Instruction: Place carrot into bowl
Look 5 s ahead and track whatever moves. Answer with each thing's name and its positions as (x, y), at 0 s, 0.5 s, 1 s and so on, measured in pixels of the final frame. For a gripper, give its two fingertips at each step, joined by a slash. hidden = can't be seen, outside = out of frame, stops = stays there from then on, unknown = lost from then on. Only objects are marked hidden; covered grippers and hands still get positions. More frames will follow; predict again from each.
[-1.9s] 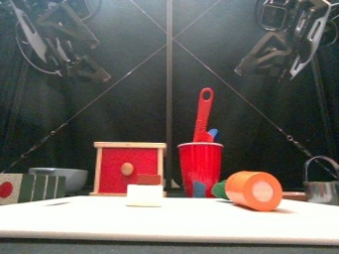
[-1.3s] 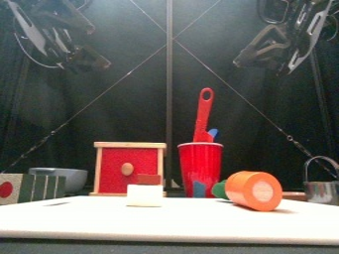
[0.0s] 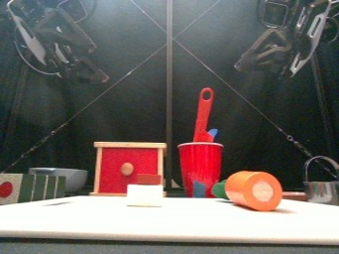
left gripper: (107, 79)/(94, 49) (106, 80)/(93, 50) (106, 82)/(93, 51) (105, 83)/(93, 53) (106, 83)/(94, 51) (112, 73)/(100, 41) (117, 67)/(106, 36) (118, 76)/(110, 47) (119, 84)/(113, 59) (119, 89)/(116, 68) (119, 95)/(118, 77)
right gripper: (235, 66)/(238, 69) (235, 66)/(238, 70) (236, 67)/(239, 70) (236, 72)/(239, 75) (234, 78)/(237, 81) (227, 65)/(230, 68) (222, 56)/(225, 59) (227, 68)/(230, 70) (232, 79)/(235, 81) (233, 91)/(237, 91) (234, 103)/(239, 102)

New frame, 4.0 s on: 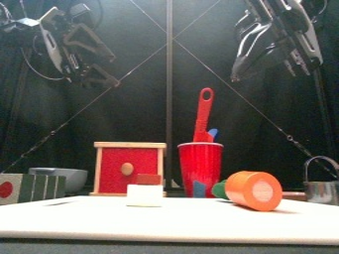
left gripper: (119, 84)/(113, 59) (119, 89)/(116, 68) (119, 95)/(118, 77) (118, 97)/(118, 79) (118, 98)/(118, 79) (125, 107)/(131, 87) (138, 122)/(155, 101) (151, 137)/(179, 114) (170, 148)/(212, 128) (191, 159)/(242, 142) (202, 176)/(258, 161)
right gripper: (232, 79)/(235, 81) (233, 91)/(237, 91) (234, 103)/(239, 102) (227, 107)/(237, 111) (219, 111)/(234, 119) (226, 110)/(242, 121) (245, 107)/(257, 118) (263, 104)/(273, 115) (270, 111)/(277, 122) (276, 116)/(281, 127) (279, 115)/(284, 126)

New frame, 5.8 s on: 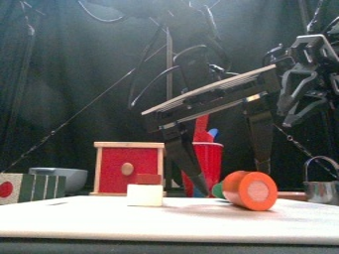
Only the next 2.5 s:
orange toy carrot: (246, 190) (227, 189) (166, 169) (105, 150) (58, 140) (60, 165)
left gripper: (207, 195)/(264, 179) (206, 196)/(245, 185) (150, 175)/(182, 166) (95, 154)/(120, 147) (51, 141)/(71, 136) (48, 161)/(71, 154)

